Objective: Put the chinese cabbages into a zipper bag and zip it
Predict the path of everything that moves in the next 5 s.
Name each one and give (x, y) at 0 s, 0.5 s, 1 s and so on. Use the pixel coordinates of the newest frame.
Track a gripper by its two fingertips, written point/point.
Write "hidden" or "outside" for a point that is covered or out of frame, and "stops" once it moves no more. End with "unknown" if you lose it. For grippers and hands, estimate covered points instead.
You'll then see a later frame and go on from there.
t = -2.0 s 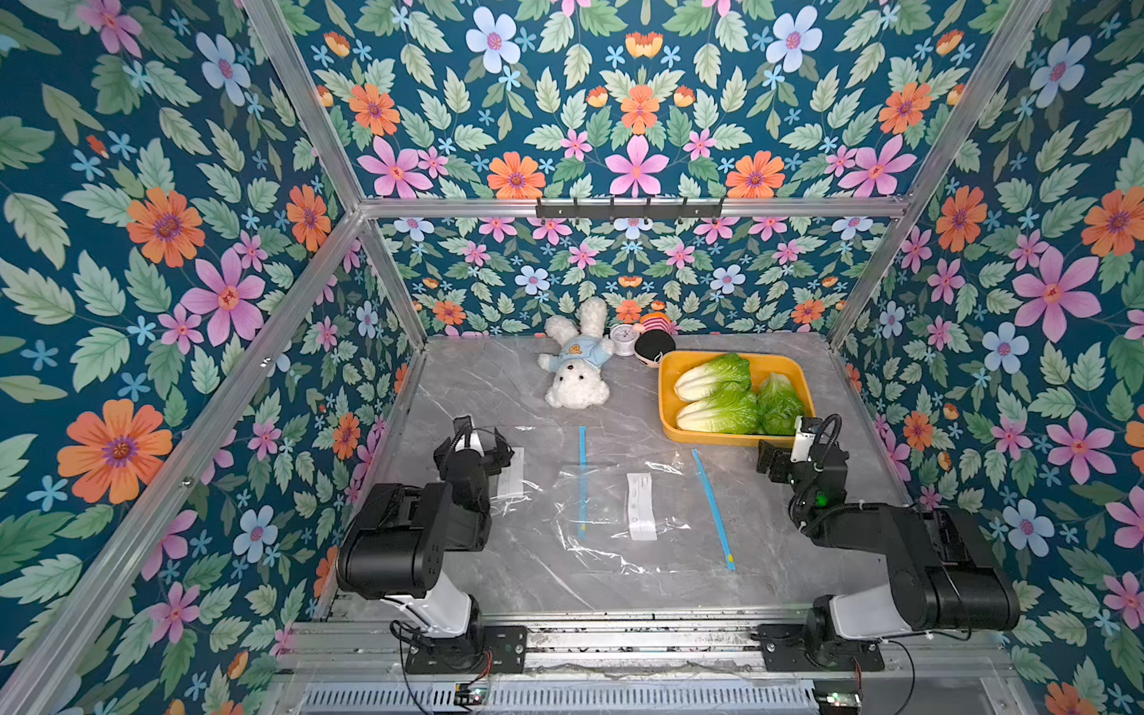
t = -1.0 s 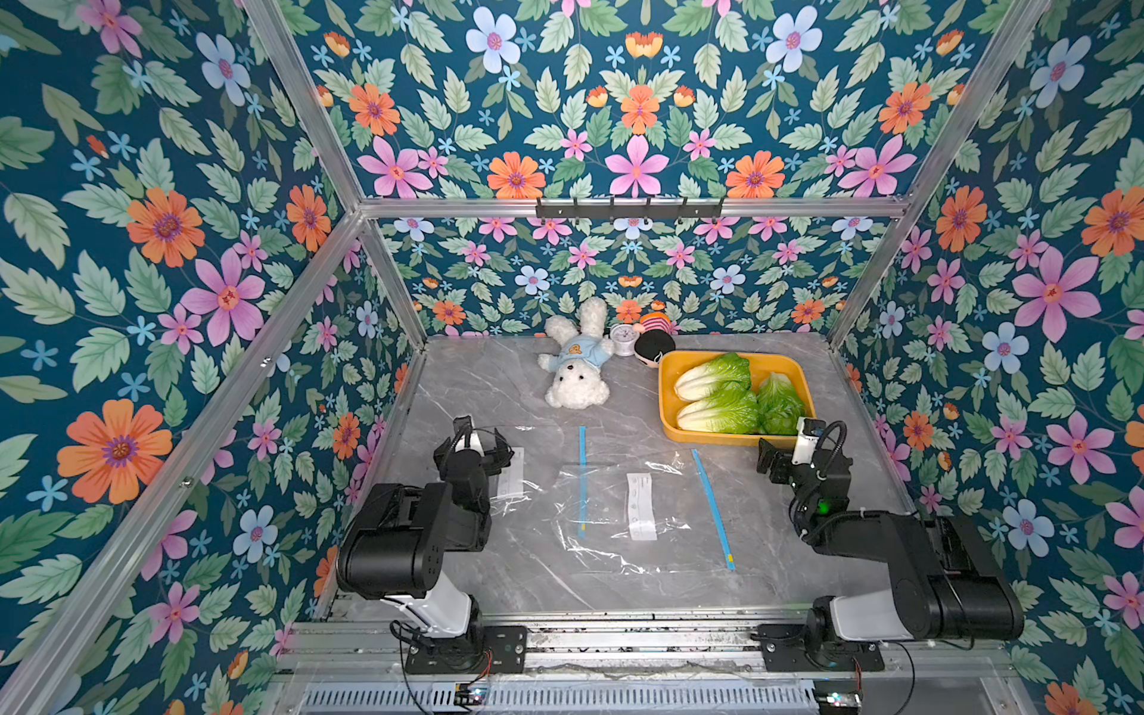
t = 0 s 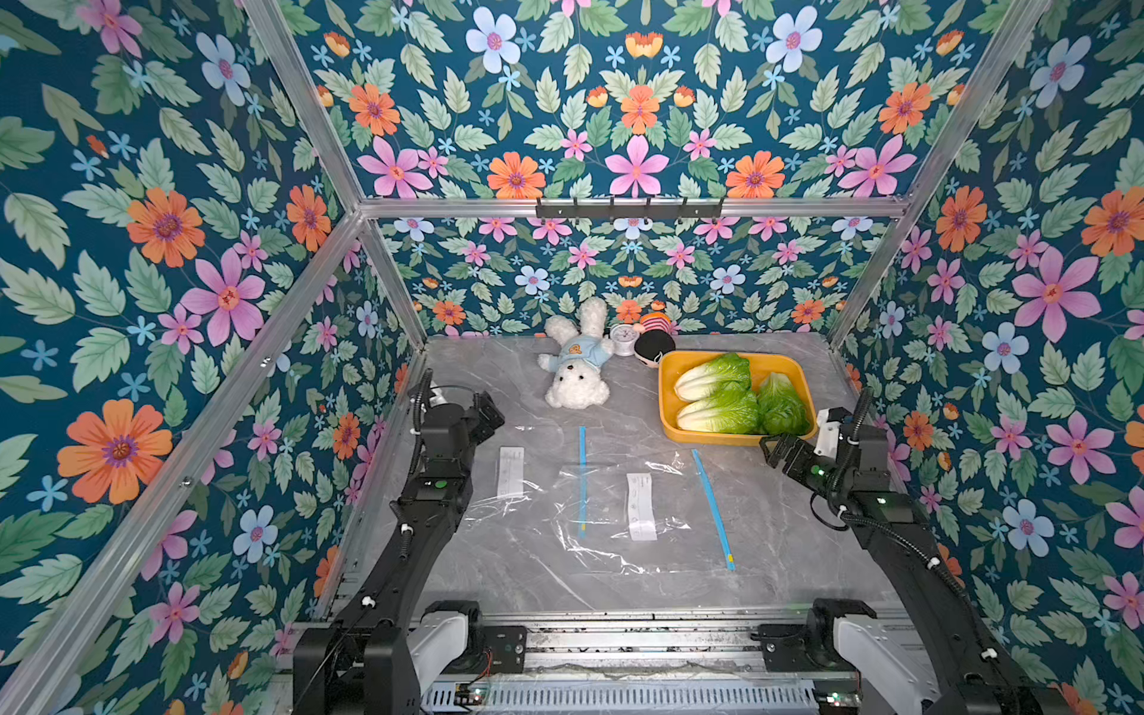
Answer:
clear zipper bag with blue zip: (640, 509) (640, 509) (638, 507) (634, 506) (633, 507) (633, 508) (633, 508) (629, 502) (618, 483) (613, 462) (611, 458)
robot's left gripper: (451, 420)/(488, 396) (559, 469)/(597, 459) (570, 489)/(604, 475) (569, 488)/(601, 474) (569, 488)/(600, 475) (569, 487)/(601, 474) (570, 485)/(602, 473) (568, 470)/(602, 457) (552, 399)/(588, 393) (626, 438)/(656, 447) (644, 439)/(659, 442)
robot's right gripper: (761, 441)/(794, 461) (715, 471)/(746, 491) (689, 456)/(719, 473) (677, 459)/(707, 475) (676, 465)/(701, 480) (676, 474)/(695, 485) (681, 477)/(690, 481) (693, 466)/(693, 466) (680, 438)/(680, 438) (658, 413)/(658, 413) (659, 414)/(659, 414)

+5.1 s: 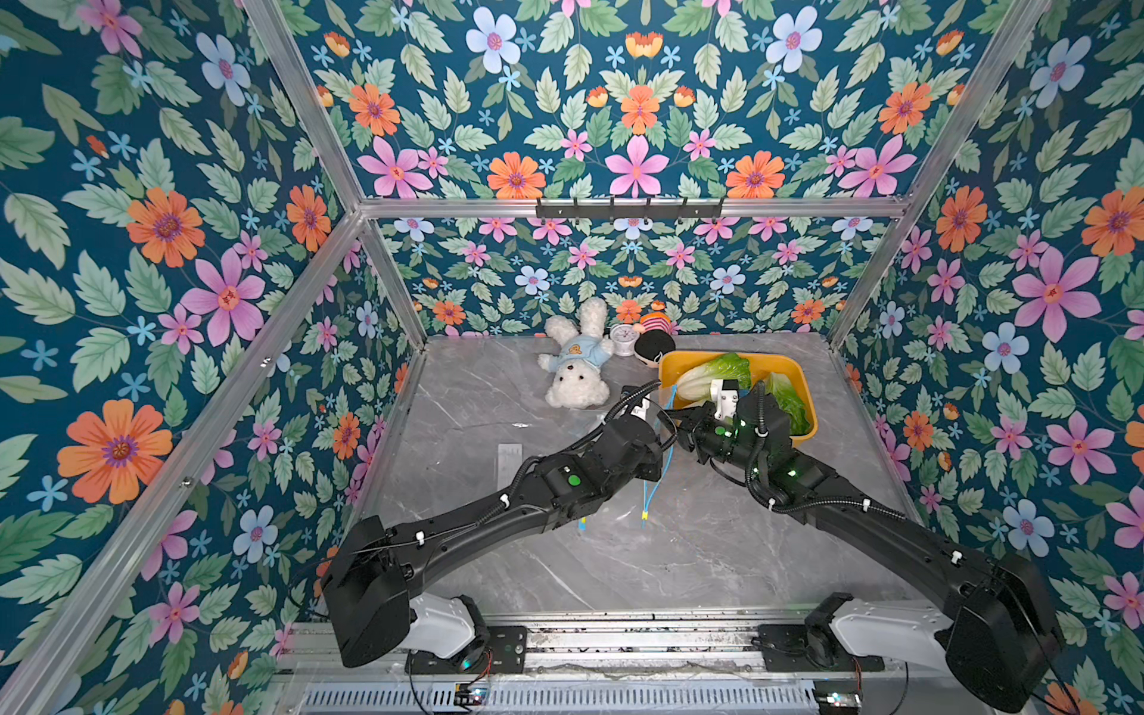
clear zipper bag with blue zip: (611, 458) (610, 445) (608, 442) (619, 437) (607, 416) (587, 426) stops
robot's left gripper: (649, 438)/(658, 440) (647, 429)/(647, 429) (646, 422)/(646, 422) (644, 412)/(644, 412) (601, 377)/(601, 377) (573, 410)/(573, 410) (593, 414)/(593, 414) (609, 416)/(609, 416) stops
robot's right gripper: (659, 414)/(659, 414) (665, 407)/(670, 415) (657, 421)/(675, 431) (658, 434)/(670, 438) (638, 433)/(640, 434) (609, 441)/(616, 444) (623, 428)/(637, 433) (726, 401)/(746, 415) (734, 380)/(759, 395) (721, 395)/(743, 410) (714, 404)/(727, 414)

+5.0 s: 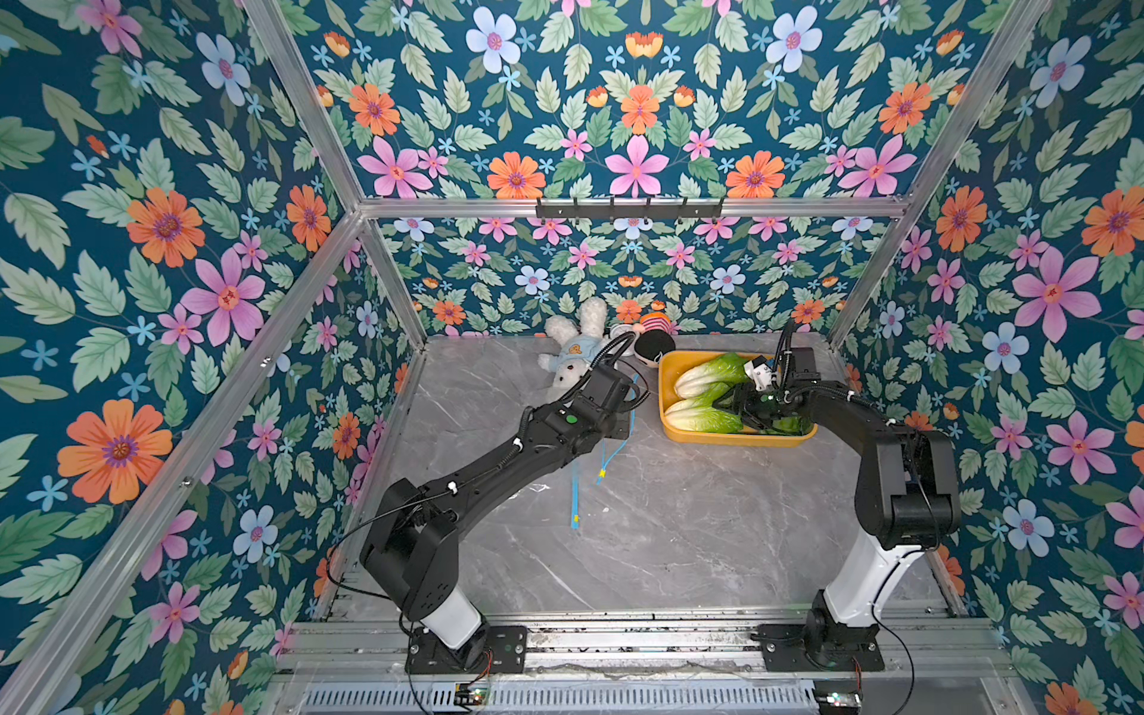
clear zipper bag with blue zip: (588, 431) (588, 431) (590, 431) (599, 431) (601, 428) (604, 424) (611, 424) (614, 424) (612, 425) (618, 425) (622, 425)
chinese cabbage: (710, 415) (715, 409) (745, 397) (708, 397) (694, 404) (694, 411) (677, 412) (666, 417) (665, 418) (668, 418) (676, 419)
robot's left gripper: (613, 412)/(613, 412) (613, 412)/(613, 412) (618, 412)/(618, 412) (631, 412)/(631, 412) (632, 407)/(632, 407) (644, 396)/(644, 396) (653, 402)/(653, 402) (660, 398)/(660, 398) (657, 399)/(657, 399) (674, 399)/(674, 399) (673, 396)/(673, 396)
robot's right gripper: (714, 404)/(727, 414) (724, 403)/(725, 403) (750, 387)/(752, 388) (713, 397)/(714, 398) (702, 401)/(703, 402) (694, 412)/(696, 413) (692, 400)/(693, 401) (679, 406)/(680, 407) (685, 411)/(686, 412) (674, 408)/(675, 409) (678, 402)/(683, 406)

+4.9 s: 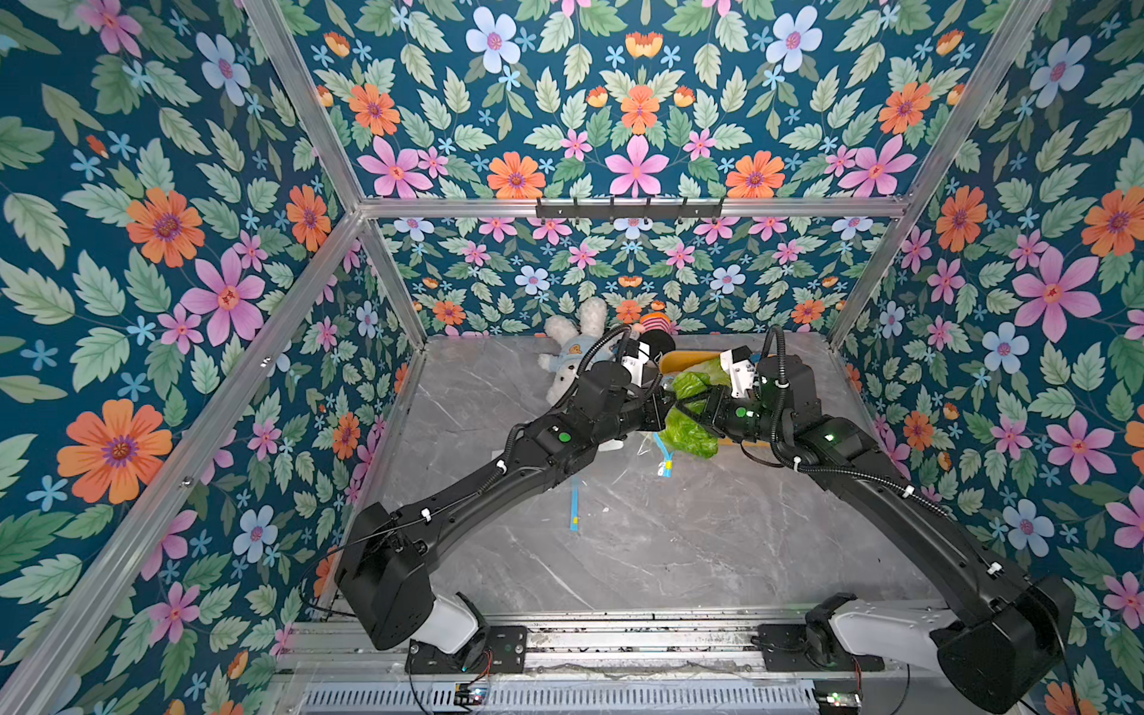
clear zipper bag with blue zip: (622, 425) (626, 424) (631, 422) (633, 420) (642, 420) (644, 418) (645, 417) (644, 418) (646, 419) (654, 420) (665, 421)
robot's left gripper: (674, 396)/(674, 396) (669, 393)/(669, 393) (669, 387)/(669, 387) (667, 384)/(667, 384) (665, 379)/(665, 379) (668, 375)/(668, 375) (669, 371)/(669, 371) (664, 374)/(664, 374) (663, 370)/(663, 370) stops
robot's right gripper: (677, 404)/(682, 407) (675, 392)/(687, 400) (683, 391)/(700, 399) (683, 398)/(703, 408) (739, 425)/(759, 440) (708, 428)/(718, 445) (688, 412)/(693, 425) (688, 414)/(690, 424) (687, 417)/(689, 422) (687, 424)/(687, 424) (709, 407)/(709, 408)

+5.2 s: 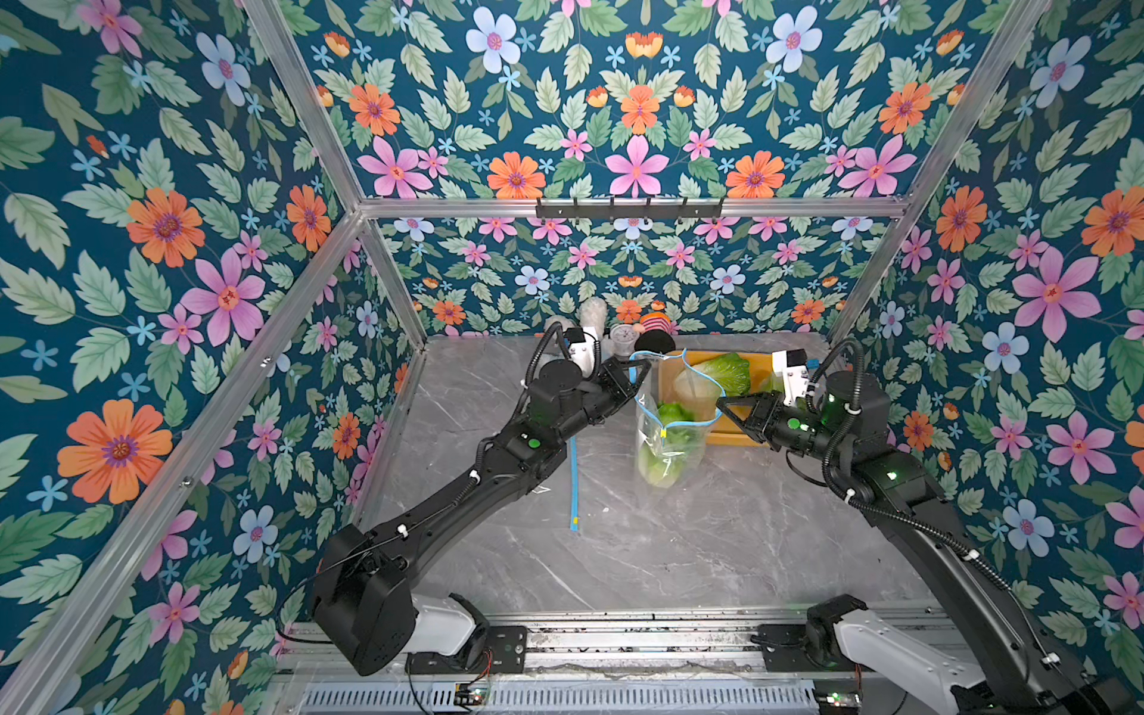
clear zipper bag with blue zip: (670, 422) (640, 395) (629, 404) (624, 417) stops
chinese cabbage: (667, 445) (638, 413) (617, 423) (602, 440) stops
robot's left gripper: (649, 363)/(649, 363) (637, 345)/(637, 345) (612, 379)/(612, 379) (635, 381)/(635, 381) (648, 383)/(648, 383) (655, 383)/(655, 383) (655, 377)/(655, 377) stops
robot's right gripper: (717, 401)/(718, 402) (686, 399)/(687, 399) (662, 417)/(662, 417) (687, 415)/(696, 420) (735, 391)/(753, 409) (706, 370)/(722, 401) (700, 374)/(714, 406) (705, 375)/(714, 395) (701, 375)/(712, 390) (704, 381)/(721, 395) (703, 388)/(728, 415)

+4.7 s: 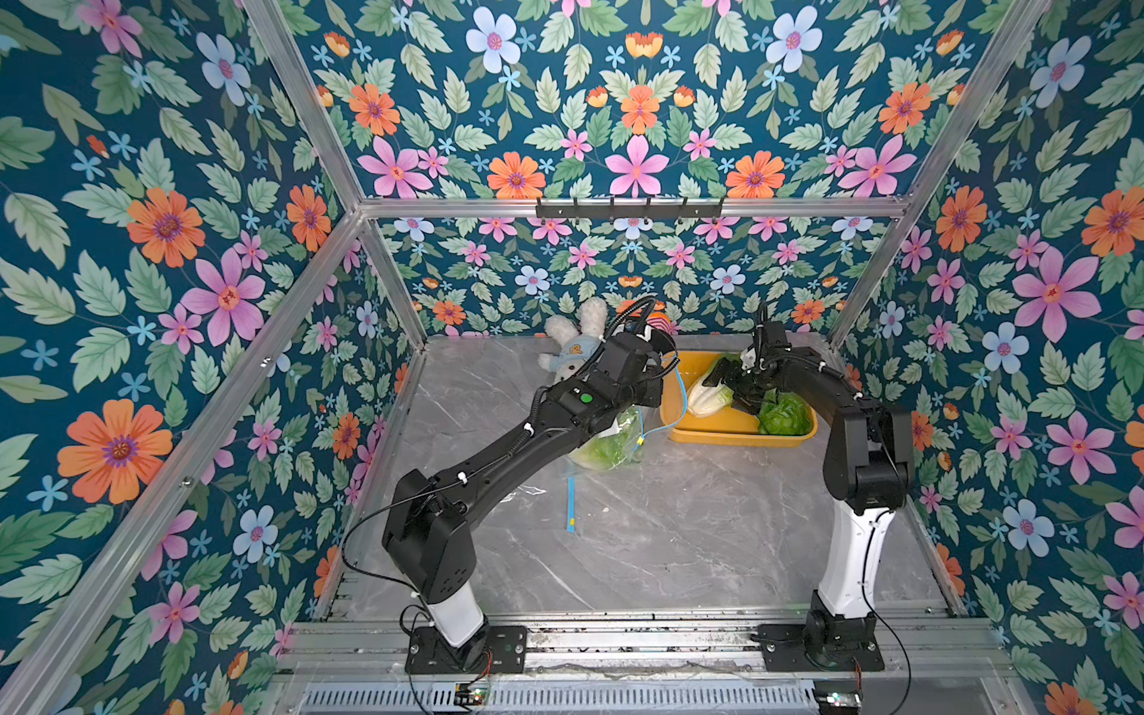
clear zipper bag with blue zip: (629, 420) (629, 420) (629, 420) (629, 418) (629, 417) (632, 415) (638, 413) (658, 409) (656, 409) (656, 409) (650, 400)
chinese cabbage: (608, 442) (610, 442) (610, 442) (610, 440) (610, 438) (614, 436) (622, 436) (652, 434) (649, 434) (649, 434) (640, 424)
chinese cabbage: (719, 386) (717, 384) (717, 383) (721, 372) (725, 362) (702, 374) (694, 375) (701, 365) (699, 372) (694, 368) (685, 377)
robot's left gripper: (652, 374)/(652, 374) (654, 374)/(654, 374) (653, 372)/(653, 372) (648, 369)/(648, 369) (656, 369)/(656, 369) (660, 369)/(660, 369) (670, 371)/(670, 371) (676, 359)/(676, 359) stops
robot's right gripper: (705, 384)/(732, 404) (702, 380)/(722, 404) (707, 381)/(721, 395) (716, 370)/(729, 383) (726, 372)/(738, 382) (686, 385)/(700, 394) (678, 380)/(692, 390) (686, 370)/(698, 381) (690, 385)/(706, 391) (684, 378)/(697, 384) (675, 390)/(688, 396)

